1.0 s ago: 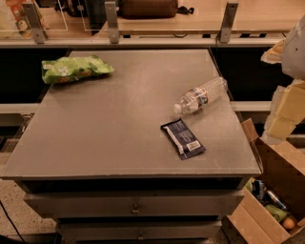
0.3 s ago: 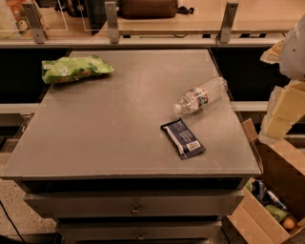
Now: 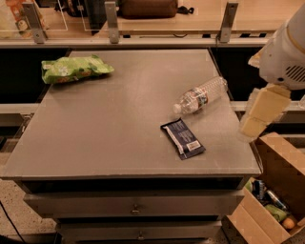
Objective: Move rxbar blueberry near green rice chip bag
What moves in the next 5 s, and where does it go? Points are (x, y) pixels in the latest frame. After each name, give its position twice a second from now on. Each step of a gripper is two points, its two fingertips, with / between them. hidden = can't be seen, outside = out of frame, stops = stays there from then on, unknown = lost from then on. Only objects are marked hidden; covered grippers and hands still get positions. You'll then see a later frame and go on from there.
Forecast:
robot gripper: (244, 140)/(249, 63) (218, 142)/(237, 74) (209, 147)/(232, 82) (194, 157)/(221, 91) (167, 169)/(199, 102) (166, 168)/(199, 102) (163, 160)/(198, 99) (160, 153)/(197, 99) (161, 152)/(199, 104) (165, 153)/(200, 115) (170, 150)/(194, 126)

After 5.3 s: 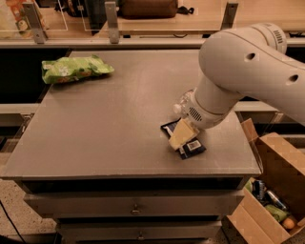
dark blue rxbar blueberry: (183, 139) (183, 136) (183, 133) (168, 109) (137, 86) (95, 80) (75, 81) (64, 86) (65, 86) (72, 87) (77, 90)
robot gripper: (173, 147)/(190, 134) (175, 144)/(190, 132) (177, 141)/(191, 130) (163, 117)/(176, 106) (132, 93)/(144, 83) (90, 87)/(103, 76) (69, 87)/(82, 77) (58, 91)/(72, 82) (59, 91)/(72, 82) (66, 92)/(79, 83) (63, 96)/(87, 80)

